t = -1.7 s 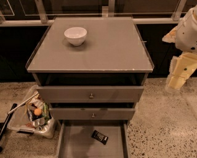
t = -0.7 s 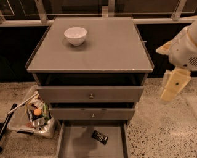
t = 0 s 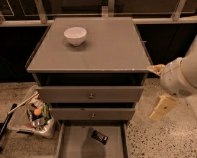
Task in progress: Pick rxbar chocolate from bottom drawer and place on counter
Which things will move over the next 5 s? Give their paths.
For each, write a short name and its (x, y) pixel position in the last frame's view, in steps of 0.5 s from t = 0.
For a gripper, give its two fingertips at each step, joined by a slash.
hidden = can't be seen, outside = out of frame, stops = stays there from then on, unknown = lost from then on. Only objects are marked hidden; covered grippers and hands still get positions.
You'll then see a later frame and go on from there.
robot gripper: (147, 68)/(151, 120) (144, 72)/(147, 123) (139, 78)/(140, 127) (133, 87)/(132, 133) (127, 95)/(124, 139) (121, 103)/(118, 144) (118, 106)/(114, 146) (115, 106)/(111, 145) (113, 107)/(110, 143) (114, 107)/(110, 141) (114, 108)/(110, 140)

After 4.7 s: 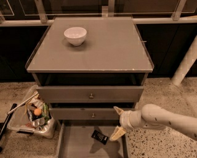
robot gripper: (114, 107)/(110, 140) (115, 109)/(110, 140) (116, 110)/(111, 141) (116, 112)/(110, 142) (116, 116)/(110, 144) (116, 120)/(109, 146) (115, 124)/(108, 149) (113, 125)/(106, 150) (111, 127)/(103, 151) (108, 129)/(101, 152) (106, 129)/(99, 153)

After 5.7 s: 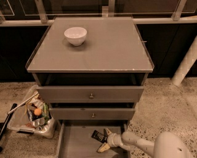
black rxbar chocolate bar: (100, 137) (100, 137) (99, 138) (98, 138) (98, 139) (98, 139) (98, 139) (98, 146) stops
robot gripper: (106, 129)/(98, 152) (103, 132)/(98, 146) (101, 134)/(98, 143) (100, 136)/(99, 140) (100, 137)/(100, 139) (100, 137)/(100, 140) (100, 136)/(99, 140) (106, 129)/(98, 152) (105, 130)/(98, 154) (103, 133)/(97, 157) (102, 133)/(96, 157)

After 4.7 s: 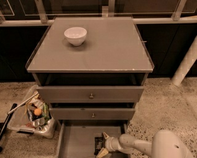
black rxbar chocolate bar: (98, 146) (98, 146) (98, 146) (98, 146) (98, 146) (98, 145) (98, 146) (100, 143) (103, 138) (107, 133) (111, 128)
robot gripper: (103, 133)/(97, 157) (102, 133)/(95, 157) (101, 133)/(95, 157) (100, 134)/(95, 157) (99, 134)/(94, 157) (97, 138)/(94, 152) (97, 139)/(94, 152) (99, 135)/(96, 149) (103, 131)/(100, 145) (106, 125)/(103, 140) (109, 120)/(107, 135)

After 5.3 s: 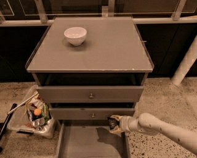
black rxbar chocolate bar: (113, 124) (115, 120) (116, 116) (116, 107) (116, 98) (119, 87) (122, 70) (122, 51) (116, 42) (110, 39) (107, 42)
robot gripper: (111, 117)/(110, 132) (112, 112)/(111, 129) (113, 108)/(112, 126) (112, 98)/(113, 117) (113, 89)/(113, 108) (114, 78)/(116, 98) (116, 59)/(119, 82) (117, 40)/(120, 63) (112, 31)/(113, 53) (106, 29)/(107, 50) (104, 32)/(105, 52)

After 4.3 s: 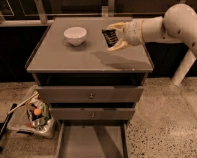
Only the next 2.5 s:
black rxbar chocolate bar: (110, 38) (108, 41) (106, 44) (104, 46) (104, 49) (103, 51)
robot gripper: (107, 28)/(108, 49) (105, 31)/(106, 52) (103, 34)/(103, 54) (102, 35)/(102, 57) (103, 30)/(104, 60) (105, 26)/(106, 64)

